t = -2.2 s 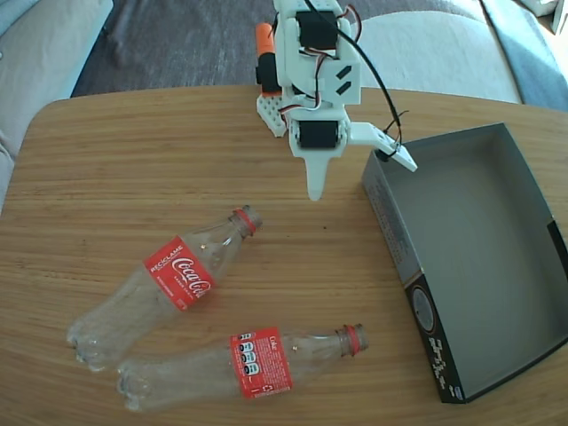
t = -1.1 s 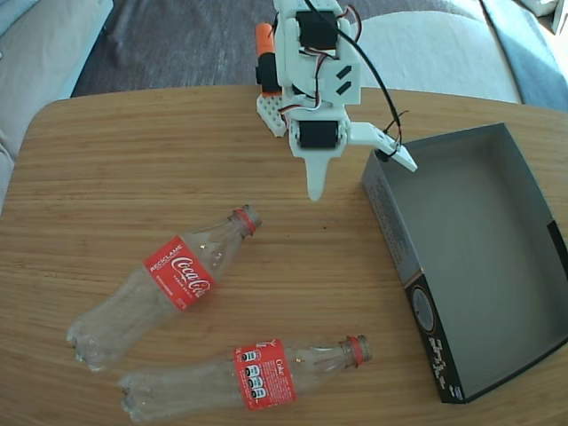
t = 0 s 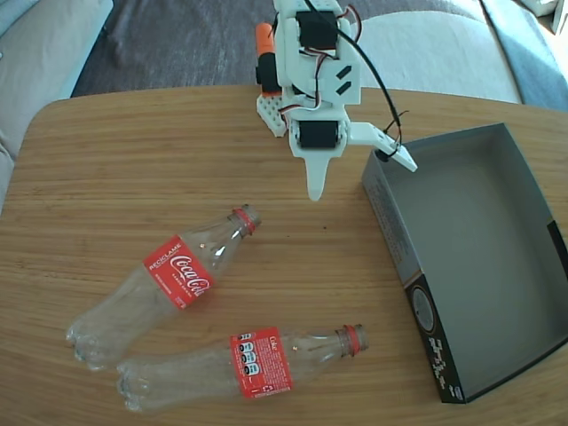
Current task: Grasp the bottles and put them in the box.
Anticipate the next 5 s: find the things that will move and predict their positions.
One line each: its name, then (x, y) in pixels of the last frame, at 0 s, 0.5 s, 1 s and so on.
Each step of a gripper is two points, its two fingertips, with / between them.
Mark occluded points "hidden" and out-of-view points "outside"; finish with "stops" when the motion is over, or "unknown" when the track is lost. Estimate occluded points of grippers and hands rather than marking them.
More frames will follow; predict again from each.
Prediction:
gripper: (315, 196)/(315, 197) (316, 196)/(316, 197) (316, 196)/(316, 197) (317, 196)/(317, 196) (321, 200)/(321, 200) (330, 220)/(331, 225) (329, 232)/(338, 255) (325, 241)/(352, 290) (340, 262)/(361, 317) (358, 279)/(377, 334) (357, 297)/(374, 351)

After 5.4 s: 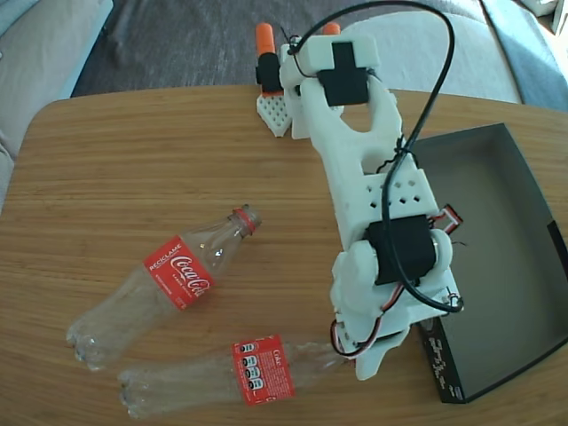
clear Coca-Cola bottle with nutrition symbols: (237, 375) (237, 375) (237, 375) (237, 376) (237, 375) (231, 362) (224, 357) (225, 357) (225, 359) (220, 365) (218, 367)
clear Coca-Cola bottle with red logo label: (161, 288) (161, 288) (161, 288) (161, 288) (161, 288) (160, 286) (153, 274) (156, 281) (156, 282) (155, 276) (154, 276)
gripper: (348, 316)/(363, 370) (322, 328)/(330, 382) (330, 330)/(340, 383) (337, 325)/(348, 376) (336, 324)/(347, 375) (332, 324)/(338, 353) (333, 325)/(337, 344) (333, 325)/(337, 344) (321, 327)/(327, 358) (316, 329)/(322, 360) (312, 332)/(320, 366)

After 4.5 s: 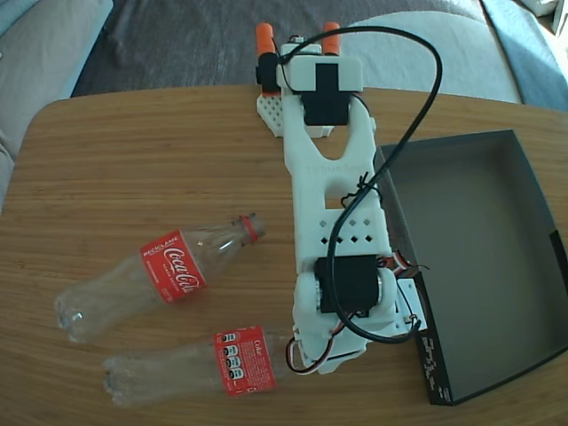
clear Coca-Cola bottle with nutrition symbols: (220, 366) (218, 367) (218, 374) (216, 365) (203, 360) (188, 353) (274, 346) (448, 319) (508, 276) (496, 266) (486, 258)
gripper: (315, 329)/(322, 360) (312, 332)/(320, 368) (313, 338)/(325, 385) (316, 335)/(322, 359) (312, 333)/(316, 350) (298, 337)/(302, 356) (388, 294)/(401, 312) (503, 204)/(521, 210) (475, 181)/(490, 182) (449, 181)/(464, 180) (424, 159)/(439, 158)

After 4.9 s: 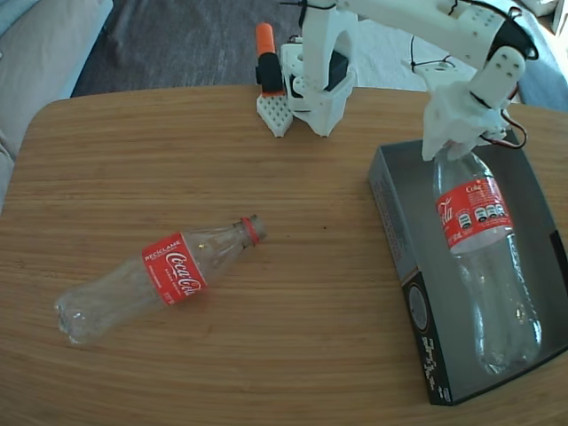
clear Coca-Cola bottle with nutrition symbols: (486, 257) (482, 261) (477, 264) (472, 268) (461, 270) (452, 272) (454, 272) stops
gripper: (427, 160)/(442, 159) (421, 164)/(436, 163) (415, 174)/(429, 172) (417, 180)/(431, 179) (415, 179)/(434, 178) (424, 182)/(461, 183) (426, 195)/(469, 206) (365, 220)/(399, 258) (285, 201)/(297, 246) (253, 174)/(268, 214) (249, 190)/(263, 229)

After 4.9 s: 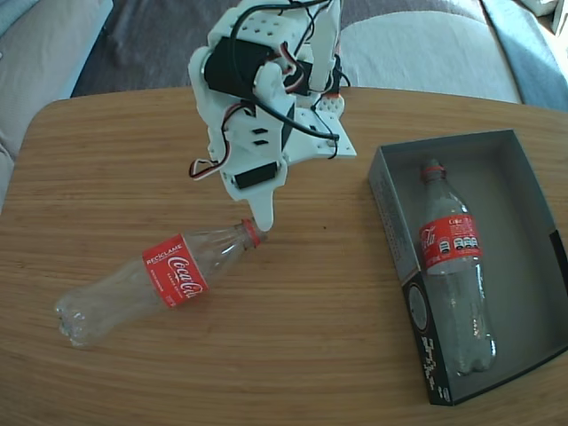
clear Coca-Cola bottle with red logo label: (156, 280) (156, 280) (156, 280) (156, 280) (156, 280) (156, 279) (154, 277) (157, 284) (163, 295) (182, 303) (233, 303)
gripper: (249, 186)/(264, 225) (242, 218)/(256, 256) (247, 213)/(267, 247) (246, 220)/(266, 254) (242, 234)/(262, 267) (245, 229)/(264, 262) (245, 231)/(256, 249) (245, 231)/(255, 248) (246, 229)/(256, 246) (259, 239)/(273, 257) (294, 217)/(314, 231)

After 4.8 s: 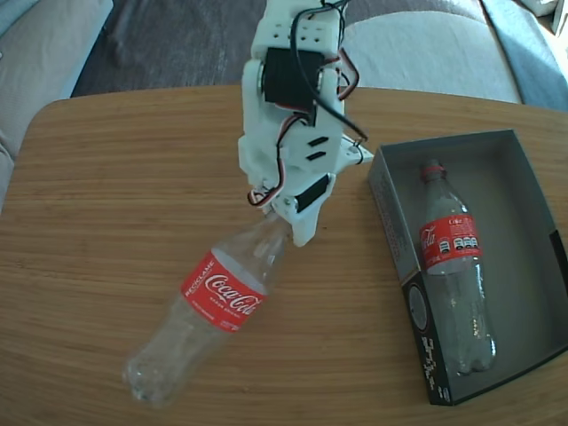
clear Coca-Cola bottle with red logo label: (210, 304) (280, 301) (328, 287) (351, 287) (413, 290) (473, 268) (502, 234) (531, 200) (533, 211) (528, 233) (524, 244)
gripper: (277, 222)/(294, 238) (319, 208)/(341, 221) (352, 192)/(378, 202) (369, 192)/(395, 202) (405, 188)/(435, 194) (495, 139)/(522, 134) (510, 110)/(532, 103) (503, 111)/(523, 104) (502, 130)/(522, 123) (505, 161)/(525, 156) (502, 169)/(523, 165)

